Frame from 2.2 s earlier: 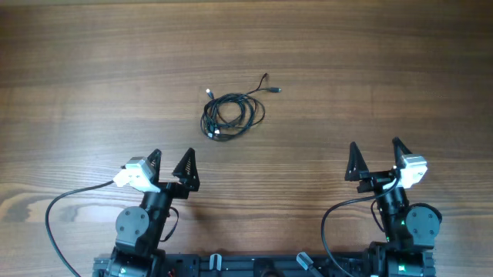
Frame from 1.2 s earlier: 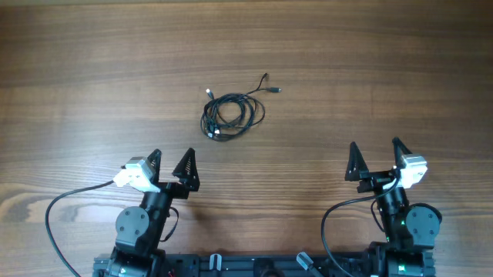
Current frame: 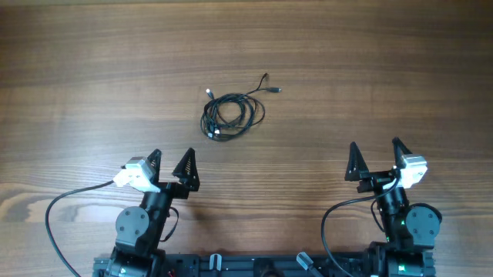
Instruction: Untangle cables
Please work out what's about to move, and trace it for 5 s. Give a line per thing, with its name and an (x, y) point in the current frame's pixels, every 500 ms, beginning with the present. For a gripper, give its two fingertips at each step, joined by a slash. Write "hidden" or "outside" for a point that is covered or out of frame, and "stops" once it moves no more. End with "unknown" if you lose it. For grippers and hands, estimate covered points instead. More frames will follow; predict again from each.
robot's left gripper: (160, 150)/(191, 150) (160, 150)/(191, 150) (159, 150)/(191, 150) (160, 150)/(191, 150) (159, 150)/(191, 150) (150, 142)/(183, 143) (131, 135)/(170, 137) (133, 119)/(175, 116) (159, 107)/(200, 105) (174, 115)/(212, 113) (177, 120)/(214, 117)

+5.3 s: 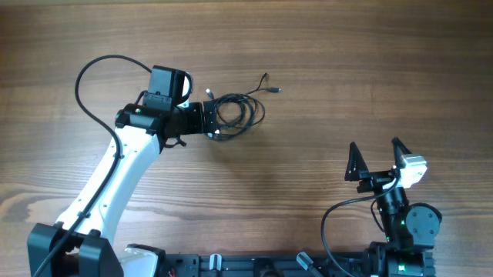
robot's left gripper: (178, 120)/(214, 117) (178, 120)/(214, 117) (178, 120)/(214, 117) (182, 89)/(219, 87) (203, 106)/(204, 106) (192, 114)/(216, 111) (206, 115)/(206, 115) (188, 100)/(222, 96) stops

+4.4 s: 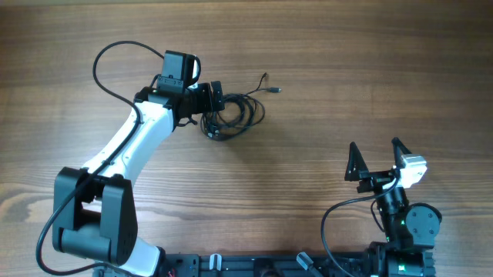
robot's left gripper: (188, 100)/(222, 96) (188, 100)/(222, 96) (188, 98)/(223, 94) (202, 99)/(211, 98) (195, 103)/(218, 100) (195, 116)/(218, 113) (206, 118)/(207, 118) (191, 97)/(225, 92) (219, 123)/(225, 122) (217, 134)/(237, 133) (221, 132)/(236, 131)

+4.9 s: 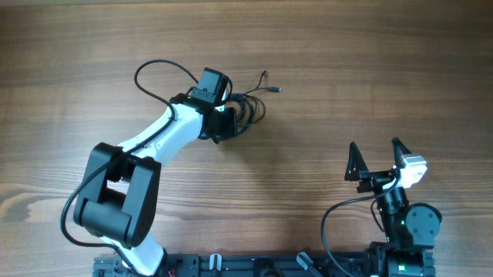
tangled black cable bundle: (235, 114) (236, 111) (237, 108) (239, 108) (245, 120) (252, 132) (253, 132) (253, 131) (252, 129) (252, 126) (252, 122)
robot's left gripper: (221, 129)/(237, 128) (231, 126)/(231, 126) (240, 108)/(243, 107) (206, 95)/(221, 92) (227, 117)/(227, 117) (233, 131)/(234, 131) (226, 131)/(235, 131) (234, 133)/(235, 133) (226, 125)/(240, 128) (233, 124)/(234, 124) (233, 117)/(233, 117)

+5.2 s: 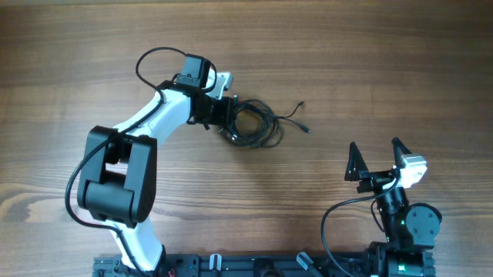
robot's left gripper: (236, 117)/(236, 117) (243, 117)/(244, 117) (226, 114)/(235, 116) (215, 111)/(243, 117) stops

